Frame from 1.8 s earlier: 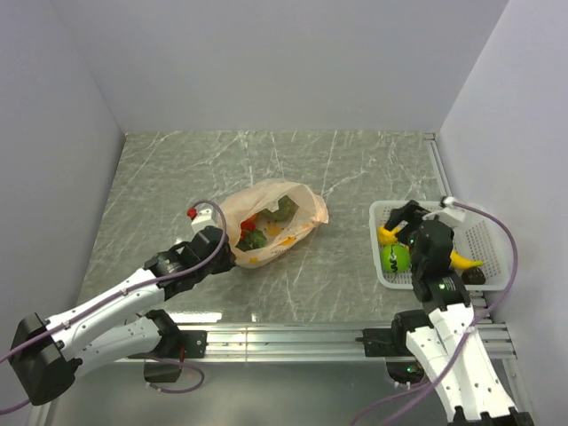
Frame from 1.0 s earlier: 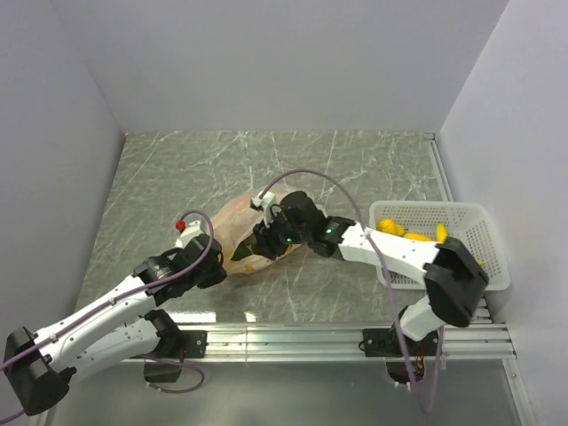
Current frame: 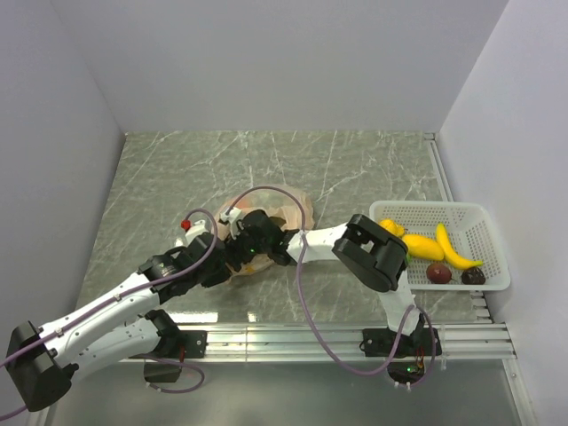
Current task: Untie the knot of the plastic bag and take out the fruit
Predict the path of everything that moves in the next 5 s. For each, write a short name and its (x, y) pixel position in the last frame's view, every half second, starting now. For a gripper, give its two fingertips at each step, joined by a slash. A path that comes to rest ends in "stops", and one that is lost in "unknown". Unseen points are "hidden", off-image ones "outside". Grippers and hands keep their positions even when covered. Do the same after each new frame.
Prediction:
translucent orange plastic bag: (264, 229) (265, 228) (266, 227) (267, 227) (267, 227) (266, 226) (267, 226) (267, 227) (265, 227) (268, 226) (278, 221)
dark green avocado: hidden hidden (382, 189) (416, 215) (424, 230) (421, 231) (421, 231) (421, 231) (421, 231) hidden hidden
bunch of small red fruit with leaves: hidden hidden (248, 239) (248, 239) (248, 239) (248, 239) (248, 240) (253, 242) (275, 209) hidden (409, 239)
robot's left gripper: (230, 273)/(230, 272) (224, 269)/(224, 269) (227, 266)/(227, 266) (229, 265)/(229, 265) (229, 265)/(229, 265) (230, 266)/(230, 265) (233, 266)/(233, 266) (233, 266)/(233, 266) (232, 267)/(232, 267) (233, 264)/(233, 264) (260, 235)/(260, 235)
robot's right gripper: (222, 263)/(234, 247) (242, 251)/(254, 236) (318, 197)/(339, 192) (408, 213)/(434, 231) (308, 217)/(326, 206) (247, 250)/(255, 239) (240, 239)/(252, 228) (250, 236)/(250, 236) (272, 208)/(272, 208) (403, 199)/(408, 201) (404, 204)/(427, 218)

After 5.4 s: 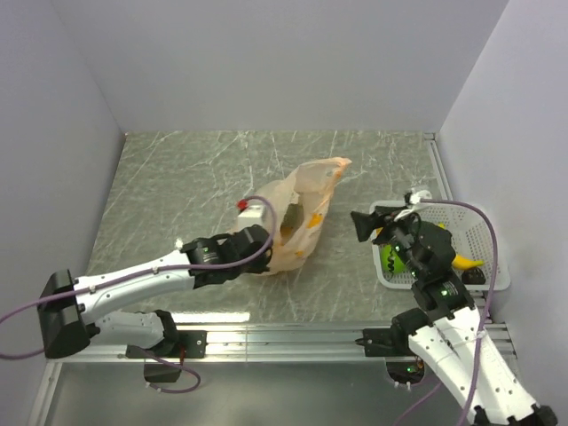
translucent orange plastic bag: (291, 216) (287, 223) (284, 227) (278, 232) (268, 238) (269, 237) (268, 237) (268, 237) (269, 233) (271, 229) (274, 225)
orange: hidden hidden hidden hidden (245, 258) (244, 255) (246, 256) (271, 252) (352, 225) (411, 218) (404, 225)
green netted melon with stem: (288, 214) (285, 212) (281, 209) stops
robot's left gripper: (268, 259)/(268, 259) (234, 277)/(263, 273) (236, 249)/(267, 242) (231, 261)/(231, 261) (218, 266)/(218, 266) (222, 260)/(222, 260) (224, 262)/(224, 262) (226, 257)/(226, 257) (221, 249)/(221, 249) (231, 243)/(231, 243) (236, 238)/(236, 238)
robot's right gripper: (351, 212)/(373, 207) (280, 237)/(294, 226) (264, 249)/(276, 239) (260, 265)/(278, 253) (245, 254)/(263, 242) (227, 251)/(245, 238) (224, 261)/(242, 244) (239, 257)/(256, 241) (290, 222)/(314, 209) (410, 209)/(434, 225) (422, 211)/(447, 233)

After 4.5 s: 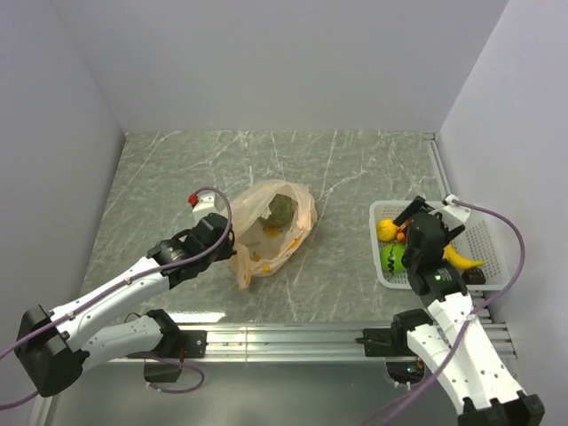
translucent orange plastic bag: (271, 229) (274, 225) (276, 222) (276, 218) (280, 215) (282, 213) (279, 214) (277, 231) (283, 248) stops
orange: (411, 218) (404, 225) (403, 228) (407, 229) hidden (409, 230) hidden (409, 230) stops
green netted melon with stem: (278, 209) (278, 209) (278, 208) (277, 207) (279, 203) (279, 199) (274, 195) (269, 226) (271, 250) (275, 255) (277, 254)
robot's left gripper: (231, 243)/(231, 243) (236, 238)/(236, 238) (244, 233)/(244, 233) (252, 219)/(252, 219) (249, 225)/(249, 225) (248, 229)/(249, 229) (247, 230)/(247, 230) (236, 237)/(236, 237) (235, 241)/(235, 241) (239, 247)/(239, 247) (243, 246)/(243, 246)
robot's right gripper: (410, 209)/(434, 225) (422, 211)/(447, 233) (382, 203)/(408, 210) (279, 214)/(291, 206) (305, 187)/(329, 184) (295, 189)/(317, 181) (300, 181)/(300, 181) (272, 188)/(272, 188) (317, 226)/(317, 226) (294, 239)/(313, 228) (274, 246)/(291, 232)

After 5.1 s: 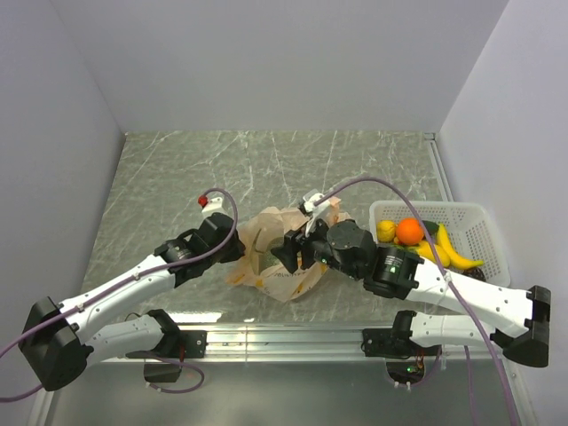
translucent orange plastic bag: (284, 251) (290, 251) (292, 249) (293, 249) (293, 249) (291, 249) (275, 248) (280, 248) (284, 244) (284, 252) (221, 205)
green netted melon with stem: (277, 254) (280, 253) (280, 252) (280, 252) (280, 252) (279, 252) (267, 255) (267, 241) (258, 213) (290, 155) (408, 203)
robot's left gripper: (243, 246)/(243, 246) (239, 243)/(239, 243) (239, 245)/(239, 245) (240, 244)/(241, 244) (241, 245)/(241, 245) (240, 244)/(240, 244) (234, 217)/(234, 217) (239, 232)/(239, 232) (239, 244)/(239, 244) (227, 238)/(227, 238) (172, 203)/(172, 203)
robot's right gripper: (271, 249)/(288, 235) (285, 252)/(308, 243) (298, 243)/(325, 232) (251, 269)/(269, 256) (249, 260)/(256, 256) (250, 256)/(250, 256) (260, 265)/(260, 265) (261, 251)/(261, 251) (260, 199)/(260, 199) (302, 137)/(302, 137) (414, 171)/(414, 171)

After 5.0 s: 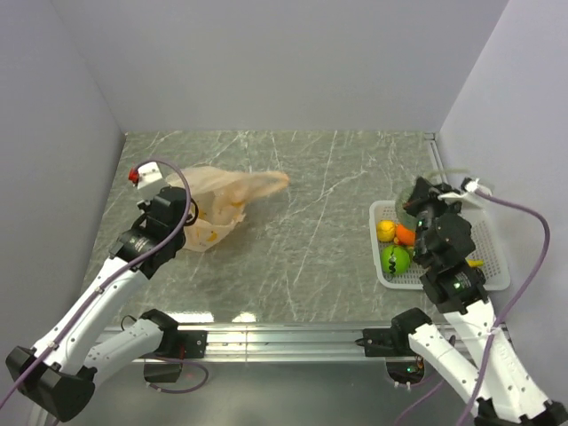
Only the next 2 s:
translucent orange plastic bag: (217, 202) (206, 215) (203, 215) stops
green netted melon with stem: (415, 206) (463, 238) (466, 230) stops
robot's left gripper: (171, 205)/(171, 205) (188, 238)/(191, 236) (168, 232)/(197, 219) (110, 224)/(143, 211) (96, 241)/(127, 228)
robot's right gripper: (420, 177)/(420, 177) (449, 229)/(452, 234) (464, 197)/(482, 225) (444, 230)/(482, 238) (415, 237)/(453, 240)

